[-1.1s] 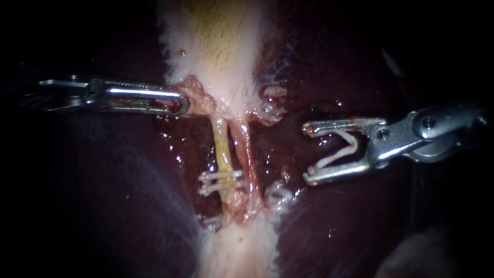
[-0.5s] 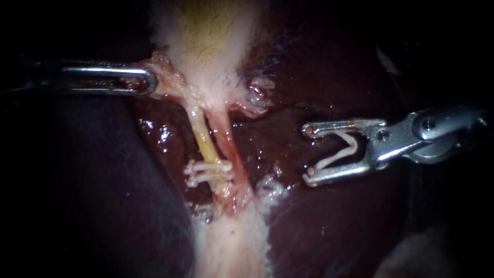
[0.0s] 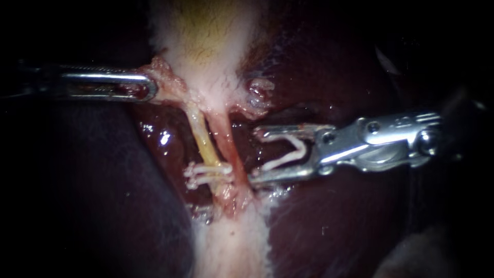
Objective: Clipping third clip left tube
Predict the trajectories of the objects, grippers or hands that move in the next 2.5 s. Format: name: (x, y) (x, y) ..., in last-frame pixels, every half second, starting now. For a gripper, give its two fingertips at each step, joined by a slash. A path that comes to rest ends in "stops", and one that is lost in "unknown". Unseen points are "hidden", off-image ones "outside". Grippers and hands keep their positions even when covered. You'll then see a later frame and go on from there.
white surgical clip: (283, 151) (242, 146) (216, 141) (200, 135) (194, 132) (194, 129)
right gripper: (255, 133)/(252, 180) (222, 128)/(210, 174) (198, 123)/(184, 168) (181, 117)/(170, 162) (172, 114)/(163, 160) (167, 122)/(162, 148)

